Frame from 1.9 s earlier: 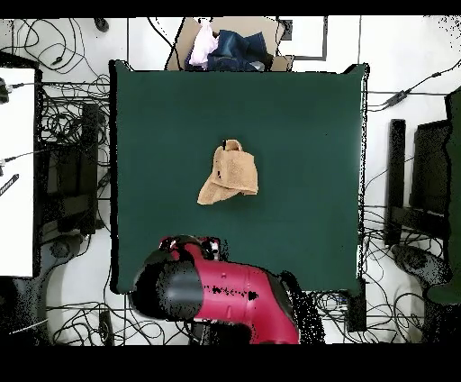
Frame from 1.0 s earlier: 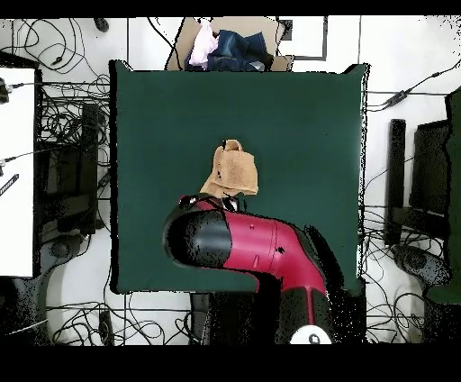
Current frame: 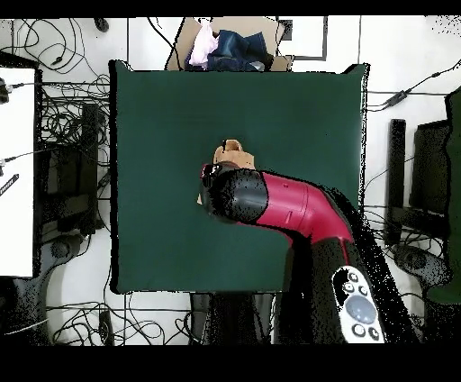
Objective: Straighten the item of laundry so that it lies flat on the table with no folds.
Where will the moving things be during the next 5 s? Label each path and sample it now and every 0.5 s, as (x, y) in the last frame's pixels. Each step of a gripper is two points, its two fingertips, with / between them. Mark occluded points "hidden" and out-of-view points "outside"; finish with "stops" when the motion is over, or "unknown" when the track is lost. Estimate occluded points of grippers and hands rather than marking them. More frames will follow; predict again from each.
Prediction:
gripper: (220, 171)/(237, 172) (224, 166)/(240, 166) (218, 161)/(233, 162) (221, 157)/(236, 157) (232, 150)/(247, 150) (226, 150)/(241, 149) (221, 148)/(235, 147) (220, 149)/(233, 148) (221, 148)/(234, 147) (219, 148)/(232, 146) (220, 145)/(220, 145)

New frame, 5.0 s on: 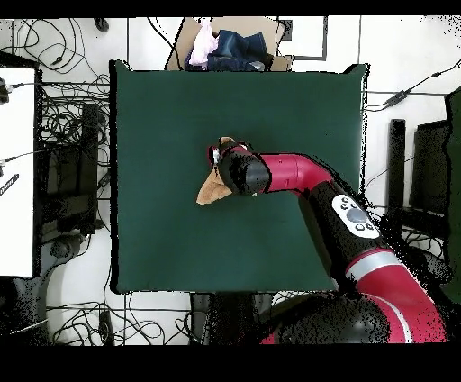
tan towel: (228, 172) (228, 172) (228, 172) (228, 174) (229, 175) (232, 174) (233, 172) (231, 172) (230, 172) (227, 178) (223, 197)
gripper: (220, 145)/(220, 145) (220, 144)/(220, 144) (214, 143)/(220, 142) (208, 148)/(221, 144) (215, 162)/(228, 157) (229, 160)/(242, 156) (231, 161)/(244, 156) (228, 156)/(241, 152) (232, 151)/(233, 151) (233, 153)/(233, 153) (225, 178)/(225, 178)

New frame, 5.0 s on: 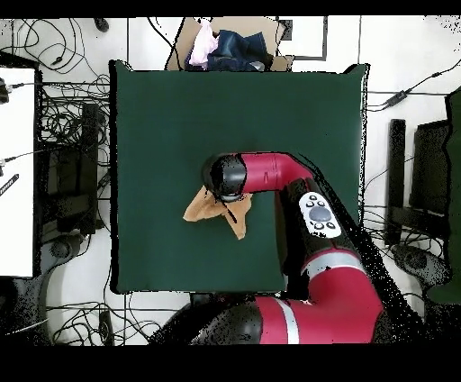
tan towel: (223, 197) (219, 213) (220, 222) (229, 219) (230, 225) (228, 241) (230, 236) (229, 215) (227, 194) (226, 175) (230, 163)
gripper: (225, 178)/(225, 178) (222, 200)/(222, 200) (217, 211)/(217, 211) (221, 220)/(221, 220) (225, 232)/(225, 232) (224, 245)/(224, 245) (227, 240)/(227, 240) (225, 219)/(225, 219) (220, 194)/(220, 194) (219, 168)/(219, 168) (224, 152)/(224, 152)

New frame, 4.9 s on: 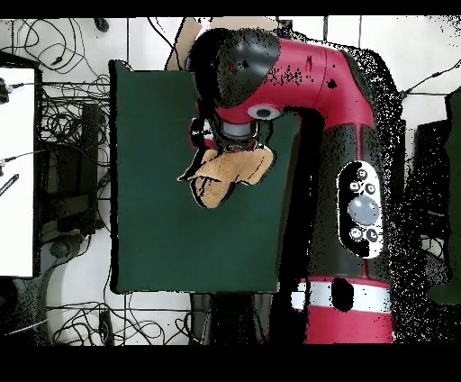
tan towel: (229, 165) (235, 155) (236, 151) (243, 145) (249, 143) stops
gripper: (224, 152)/(224, 152) (232, 141)/(232, 141) (231, 137)/(231, 137) (217, 133)/(238, 134) (223, 131)/(245, 132) (227, 129)/(248, 131) (225, 134)/(245, 135) (225, 152)/(244, 154) (220, 165)/(238, 167) (209, 171)/(226, 173) (202, 175)/(218, 177)

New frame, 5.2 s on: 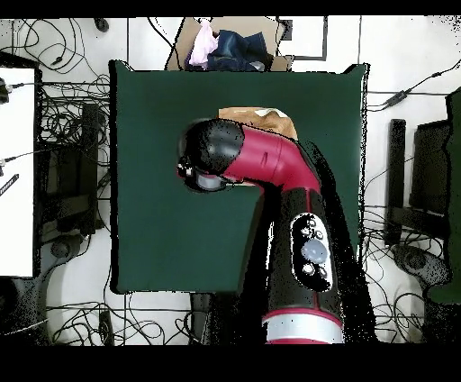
gripper: (197, 175)/(213, 177) (188, 156)/(205, 158) (195, 148)/(212, 149) (188, 145)/(207, 147) (217, 146)/(235, 150) (254, 163)/(271, 167) (246, 174)/(261, 177) (219, 179)/(235, 181) (207, 155)/(223, 157) (208, 145)/(225, 148) (206, 158)/(225, 161)

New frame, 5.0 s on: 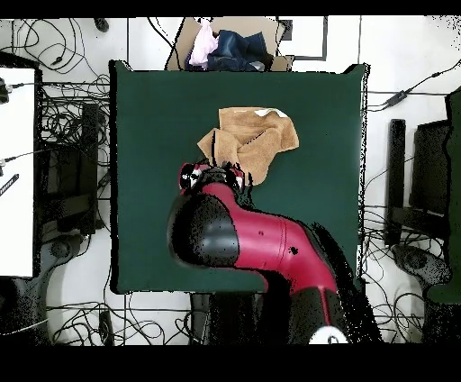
gripper: (206, 158)/(225, 161) (209, 163)/(227, 166) (188, 168)/(206, 169) (170, 150)/(191, 150) (174, 119)/(195, 119) (221, 114)/(240, 117) (224, 147)/(242, 150) (218, 169)/(236, 172) (211, 163)/(229, 166) (182, 152)/(199, 153) (166, 123)/(184, 123)

